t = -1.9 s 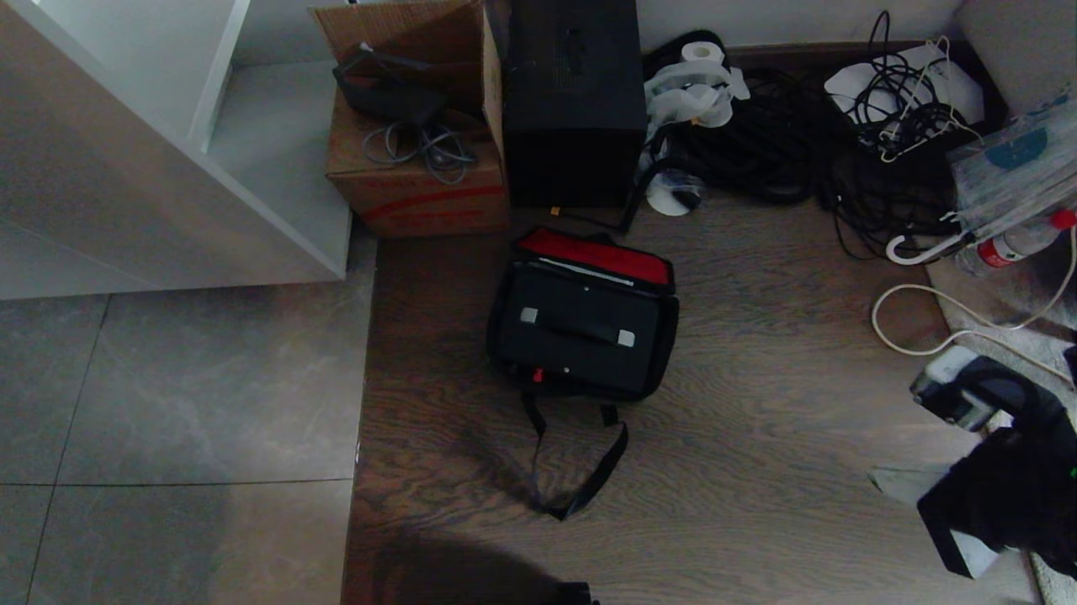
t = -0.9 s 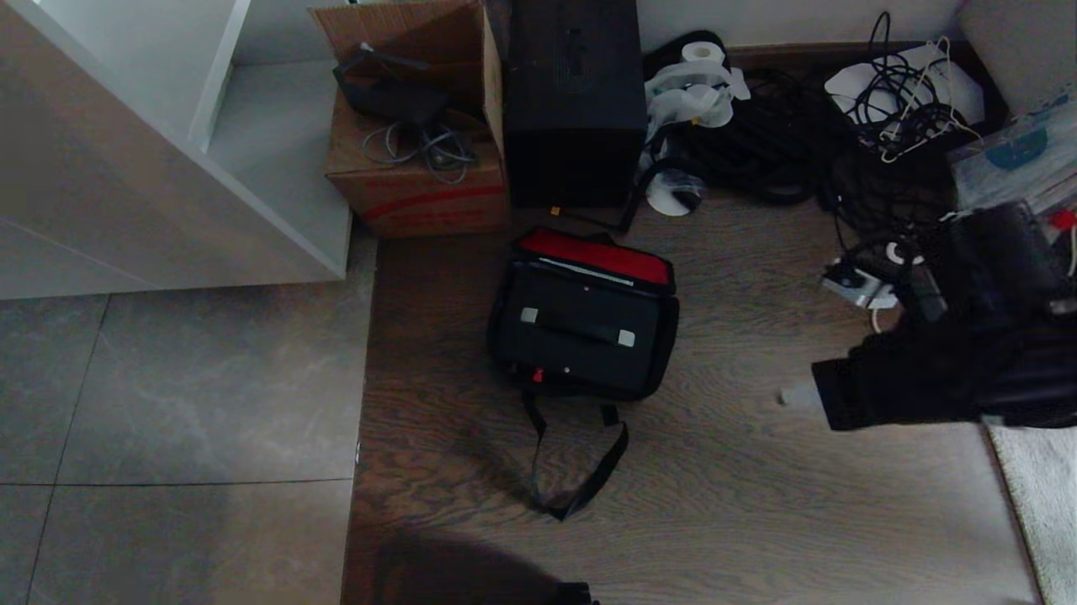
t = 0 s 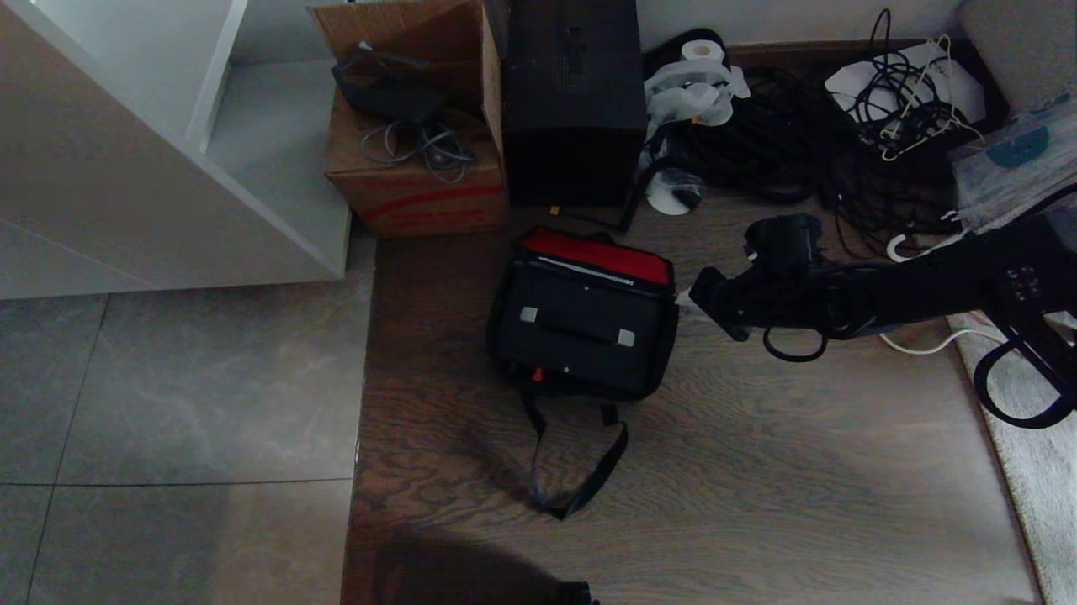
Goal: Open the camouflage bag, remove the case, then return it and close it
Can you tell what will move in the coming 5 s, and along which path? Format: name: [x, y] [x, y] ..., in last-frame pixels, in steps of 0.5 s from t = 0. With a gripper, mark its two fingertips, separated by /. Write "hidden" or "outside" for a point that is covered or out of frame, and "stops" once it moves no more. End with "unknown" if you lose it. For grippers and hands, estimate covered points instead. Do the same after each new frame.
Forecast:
robot's right gripper: [675, 285]/[685, 293] [670, 257]/[693, 285] [674, 255]/[700, 288] [666, 257]/[689, 296] [661, 256]/[684, 294] [681, 269]/[704, 312] [690, 299]/[712, 339] [679, 313]/[704, 353] stops

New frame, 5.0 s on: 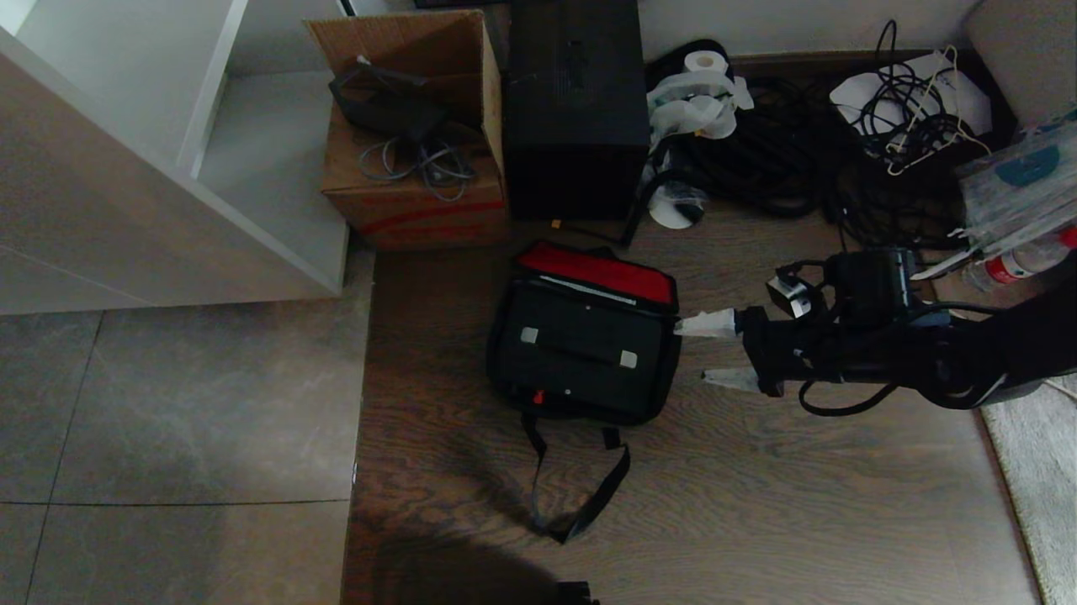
robot's right gripper: [677, 316]/[702, 356] [677, 302]/[706, 340] [695, 287]/[730, 325] [684, 258]/[711, 303] [660, 268]/[686, 310] [657, 264]/[679, 300] [667, 274]/[671, 279] [669, 272]/[670, 273] [671, 263]/[673, 264] [661, 267]/[662, 268] [657, 288]/[658, 288]

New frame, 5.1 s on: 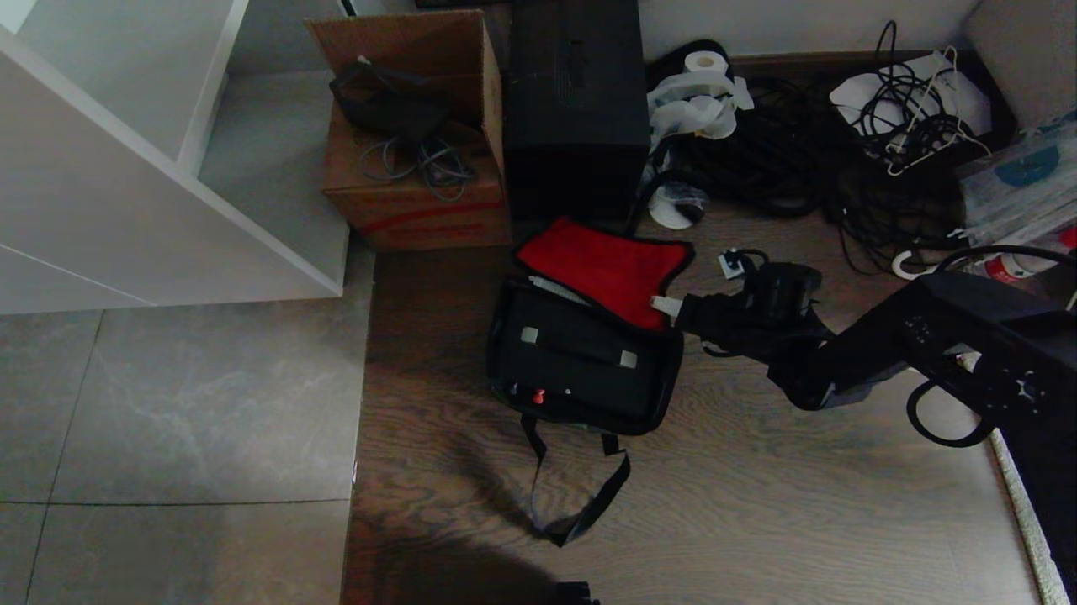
robot's right gripper: [654, 290]/[660, 291] [639, 284]/[661, 287] [642, 251]/[666, 260] [657, 249]/[659, 250] [658, 252]/[659, 253] [659, 275]/[660, 275] [660, 304]/[660, 304] [661, 332]/[661, 332] [656, 364]/[664, 360] [665, 407]/[683, 391] [664, 332]/[683, 339]

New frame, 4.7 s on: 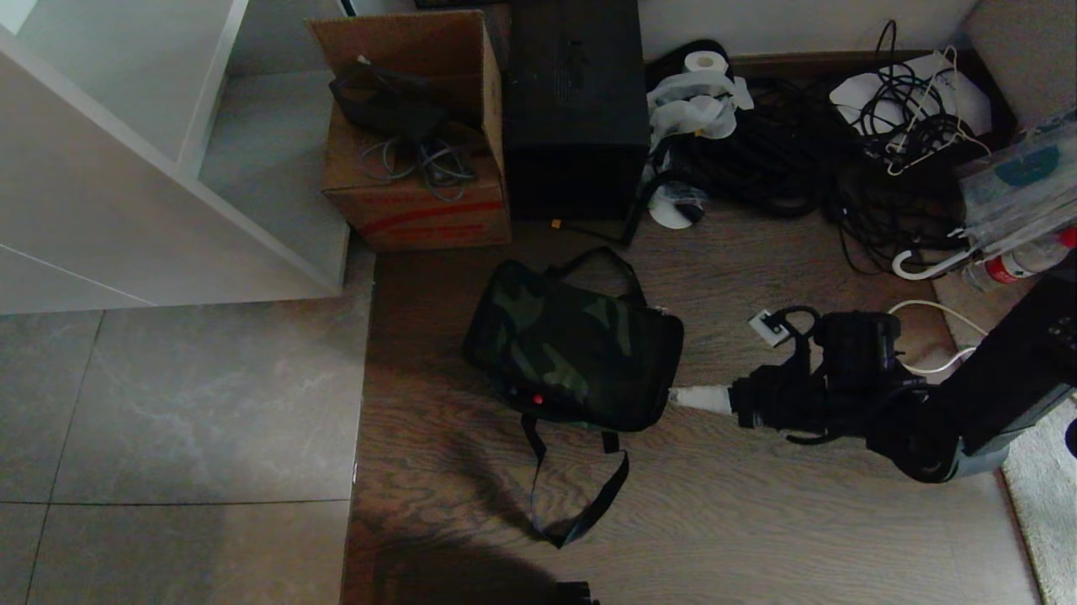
robot's right gripper: [672, 387]/[690, 377] [635, 316]/[652, 322] [533, 310]/[535, 310] [472, 291]/[474, 290] [444, 335]/[446, 334] [483, 355]/[485, 355] [633, 362]/[634, 362] [668, 348]/[669, 348] [643, 341]/[653, 346] [635, 348]/[666, 364] [623, 344]/[661, 368]

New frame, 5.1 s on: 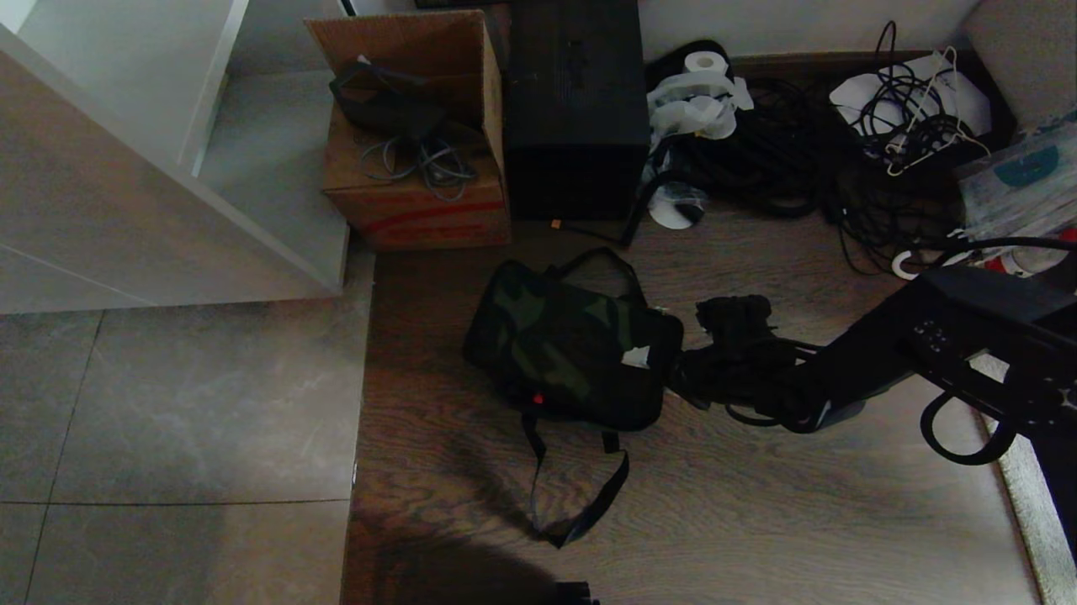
robot's right gripper: [622, 344]/[660, 369] [614, 330]/[650, 363] [609, 320]/[643, 359] [607, 347]/[647, 379] [607, 345]/[647, 377] [602, 329]/[637, 365] [613, 338]/[630, 355] [626, 366]/[628, 367] [645, 366]/[646, 366] [660, 360]/[662, 360] [669, 355]/[670, 355]

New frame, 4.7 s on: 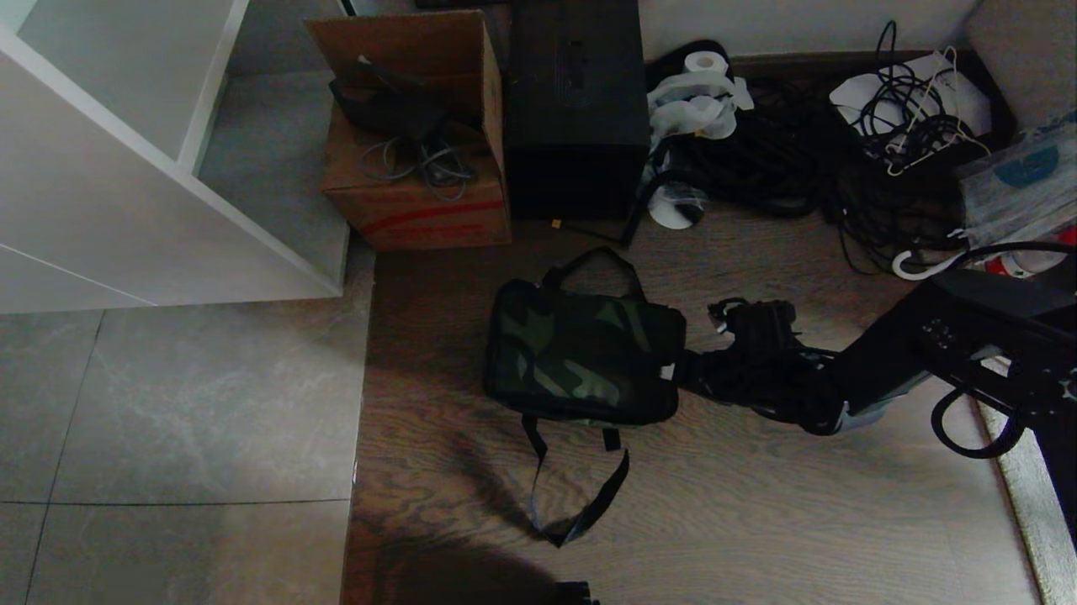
robot's right gripper: [665, 359]/[666, 359] [669, 352]/[670, 352] [658, 357]/[680, 362] [654, 351]/[691, 359] [672, 344]/[708, 355] [684, 350]/[686, 351] [659, 333]/[659, 333] [682, 388]/[683, 388] [910, 530]/[911, 529] outside outside

